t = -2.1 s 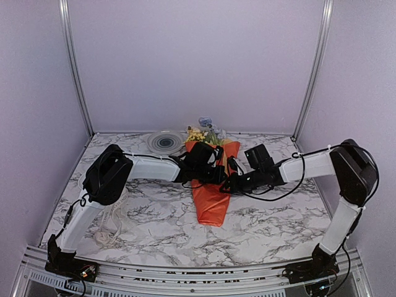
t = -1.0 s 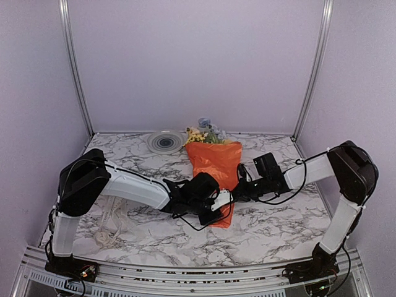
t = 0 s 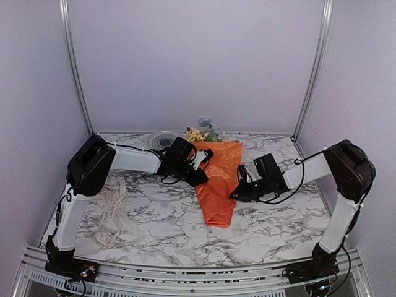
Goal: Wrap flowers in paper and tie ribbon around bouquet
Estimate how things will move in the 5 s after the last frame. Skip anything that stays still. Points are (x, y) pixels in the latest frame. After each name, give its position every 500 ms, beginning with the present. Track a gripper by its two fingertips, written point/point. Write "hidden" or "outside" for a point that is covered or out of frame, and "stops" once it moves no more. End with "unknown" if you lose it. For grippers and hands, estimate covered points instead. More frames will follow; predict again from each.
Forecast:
robot's left gripper: (205, 179)/(207, 180) (188, 151)/(192, 151) (178, 146)/(181, 146) (200, 171)/(203, 171) (177, 166)/(180, 166) (212, 185)/(215, 186) (193, 198)/(196, 200) (207, 201)/(209, 203) (208, 225)/(208, 226) (213, 212)/(214, 214) (213, 214)/(214, 215)

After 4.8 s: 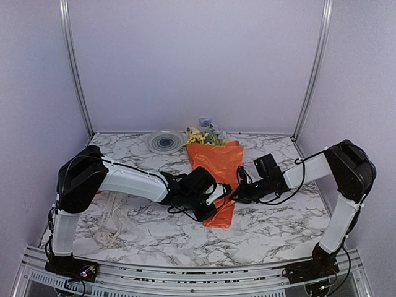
robot's left gripper: (213, 212)/(213, 213) (214, 215)/(214, 216) (217, 221)/(217, 223) (217, 223)/(218, 225) (217, 223)/(218, 225) (215, 229)/(215, 232) (208, 193)/(210, 196) (201, 171)/(203, 171) (181, 155)/(182, 155) (213, 172)/(214, 173) (222, 196)/(224, 197)
robot's right gripper: (230, 198)/(231, 198) (232, 164)/(238, 167) (236, 160)/(236, 160) (245, 157)/(251, 160) (231, 190)/(233, 191) (234, 209)/(236, 209) (235, 208)/(237, 209) (235, 208)/(236, 209) (235, 208)/(236, 209) (234, 208)/(236, 209) (238, 201)/(240, 201)

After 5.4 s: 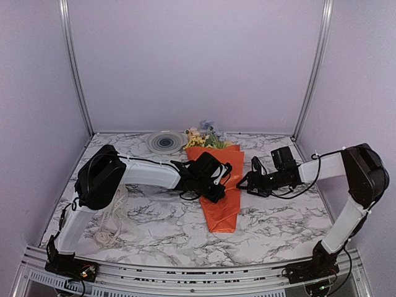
cream printed ribbon: (113, 213) (113, 213) (113, 213) (113, 215) (113, 216) (113, 217) (132, 190) (158, 204) (166, 217) (160, 214) (159, 217)
robot's left gripper: (222, 196)/(224, 197) (222, 196)/(224, 197) (220, 195)/(223, 197) (180, 164)/(191, 169) (113, 197)/(128, 199) (121, 197)/(121, 197) (117, 96)/(117, 96) (179, 170)/(179, 170) (170, 209)/(170, 209) (136, 169)/(156, 184) (164, 193)/(174, 199)
robot's right gripper: (237, 186)/(247, 191) (230, 184)/(237, 192) (231, 190)/(231, 190) (231, 191)/(231, 191) (232, 192)/(232, 192) (232, 193)/(232, 193) (232, 193)/(232, 193) (232, 193)/(232, 193) (231, 182)/(231, 182) stops

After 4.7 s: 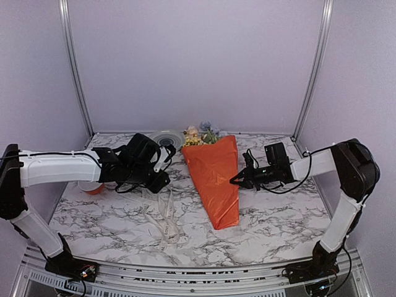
flower bouquet in orange paper: (215, 173) (215, 173) (213, 171) (209, 163) (208, 162) (207, 164) (208, 168) (209, 173) stops
cream printed ribbon: (159, 215) (160, 218) (165, 221) (178, 224) (182, 227) (186, 222) (186, 221) (184, 218) stops
robot's left gripper: (161, 178)/(168, 182) (167, 197)/(177, 202) (194, 213)/(194, 213) (234, 221)/(234, 221) (239, 237)/(239, 237) (243, 198)/(244, 207) (235, 186)/(240, 204) (144, 170)/(155, 173) (120, 181)/(134, 180) (119, 195)/(131, 191) (132, 189)/(132, 189)
robot's right gripper: (230, 181)/(230, 181) (230, 182)/(230, 182) (228, 180)/(228, 180) (222, 167)/(222, 167) (220, 165)/(220, 165) (221, 171)/(221, 171) (220, 174)/(220, 174) (222, 181)/(222, 181) stops

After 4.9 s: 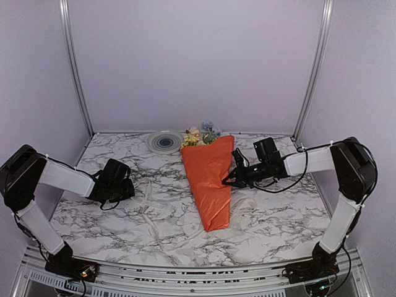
flower bouquet in orange paper: (209, 173) (209, 173) (213, 176) (215, 179) stops
cream printed ribbon: (185, 218) (192, 209) (196, 213) (199, 216) (200, 216) (200, 215) (219, 196) (236, 178) (230, 183) (222, 194) (222, 196)
robot's left gripper: (130, 191)/(130, 191) (181, 142)/(181, 142) (213, 186)/(213, 186) (220, 195)/(220, 195) stops
robot's right gripper: (222, 183)/(222, 183) (222, 183)/(222, 183) (223, 189)/(223, 189) (228, 191)/(232, 192) (245, 196)/(258, 197) (250, 207)/(258, 207) (272, 177)/(272, 177) (287, 101)/(288, 101) (228, 139)/(228, 139) (221, 166)/(221, 166) (217, 169)/(217, 169)

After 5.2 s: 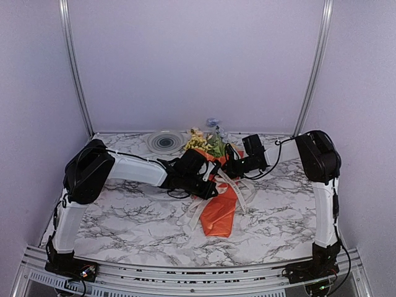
cream printed ribbon: (222, 197) (222, 193) (222, 188) (218, 191) (217, 191) (219, 196) (218, 200) (215, 199) stops
robot's left gripper: (217, 195)/(217, 195) (229, 181)/(229, 181) (230, 154)/(230, 154) (210, 158)/(210, 158) (201, 166)/(201, 166) (223, 182)/(223, 182) (227, 198)/(230, 206) (212, 165)/(216, 179) (209, 170)/(213, 181) (211, 174)/(212, 175) (204, 175)/(204, 175)

